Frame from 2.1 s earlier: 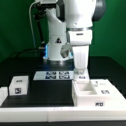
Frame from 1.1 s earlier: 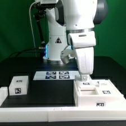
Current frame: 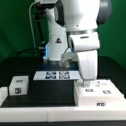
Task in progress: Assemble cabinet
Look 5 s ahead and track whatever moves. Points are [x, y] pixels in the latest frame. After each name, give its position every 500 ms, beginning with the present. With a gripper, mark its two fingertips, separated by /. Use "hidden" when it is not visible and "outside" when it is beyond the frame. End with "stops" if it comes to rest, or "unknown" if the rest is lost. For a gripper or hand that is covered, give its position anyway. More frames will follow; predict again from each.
gripper: [86, 85]/[86, 85] [87, 87]/[87, 86] [87, 88]/[86, 86] [86, 84]/[83, 78] [84, 71]/[87, 67] [82, 72]/[87, 68] [76, 74]/[92, 69] [74, 74]/[95, 69] [76, 76]/[100, 73] [77, 77]/[101, 74] [80, 85]/[102, 81]

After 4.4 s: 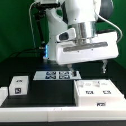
white cabinet door with handle: [87, 88] [87, 88] [87, 88] [87, 88] [87, 88] [87, 88] [86, 86] [84, 82] [83, 81] stops
white cabinet body: [97, 93] [97, 93] [97, 93] [97, 93] [97, 93] [97, 93] [96, 93] [94, 90] [93, 85] [93, 85] [93, 84]
gripper: [77, 76]/[101, 73] [79, 82]/[102, 79] [79, 90]/[101, 86] [77, 91]/[100, 87] [77, 93]/[100, 89] [86, 93]/[98, 91] [91, 92]/[93, 92] [89, 85]/[89, 85] [88, 72]/[89, 72] [90, 67]/[91, 67] [89, 68]/[89, 68]

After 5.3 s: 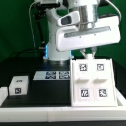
white cabinet door with handle: [84, 81] [86, 85] [87, 90] stops
white cabinet body: [93, 84] [95, 85] [96, 87] stops
white cabinet top block: [19, 85] [19, 85] [19, 85] [19, 85] [19, 85] [19, 85] [19, 85] [19, 85] [19, 85] [21, 85] [29, 77]
gripper: [90, 62]/[90, 62] [91, 59]/[91, 59] [92, 57]/[92, 57] [66, 67]/[83, 64] [33, 71]/[56, 68] [32, 71]/[55, 68] [12, 76]/[35, 73] [10, 82]/[32, 78] [9, 85]/[31, 81] [9, 87]/[30, 84] [13, 85]/[28, 83]

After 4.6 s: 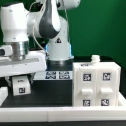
white cabinet top block: [21, 85] [31, 75] [48, 56] [61, 51] [72, 46] [89, 44] [94, 46] [98, 50] [98, 54] [98, 56] [98, 56]
gripper: [12, 87]/[28, 84] [17, 82]/[32, 80] [38, 59]/[53, 56] [53, 52]/[70, 49] [60, 48]/[77, 45] [81, 45]/[100, 42] [81, 48]/[99, 44] [85, 53]/[104, 49] [85, 56]/[104, 52] [85, 61]/[103, 57] [85, 61]/[103, 56]

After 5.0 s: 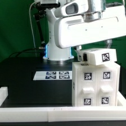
white cabinet door with handle: [88, 89] [87, 89] [86, 88] [85, 88] [85, 87] [86, 87] [85, 85] [82, 87] stops
white cabinet top block: [98, 56] [97, 56] [94, 57] [95, 56] [97, 56] [99, 56] [99, 56] [95, 57] stops
gripper: [85, 61]/[103, 56] [85, 60]/[104, 57] [86, 60]/[106, 58] [89, 59]/[107, 58] [92, 58]/[105, 59] [96, 58]/[102, 60] [101, 57]/[100, 61] [102, 52]/[101, 57] [103, 45]/[102, 48] [99, 46]/[114, 46] [95, 47]/[120, 43]

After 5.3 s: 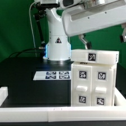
white cabinet top block: [95, 57] [95, 57] [95, 57] [95, 57] [95, 57] [96, 57] [97, 57] [98, 57] [97, 57] [96, 57] [95, 57]
gripper: [92, 48]/[120, 42] [92, 48]/[119, 42] [93, 49]/[115, 43] [96, 52]/[106, 46] [91, 58]/[102, 52] [90, 58]/[100, 53] [89, 58]/[102, 53] [87, 58]/[105, 54] [86, 57]/[106, 54] [87, 57]/[105, 54] [92, 56]/[103, 55]

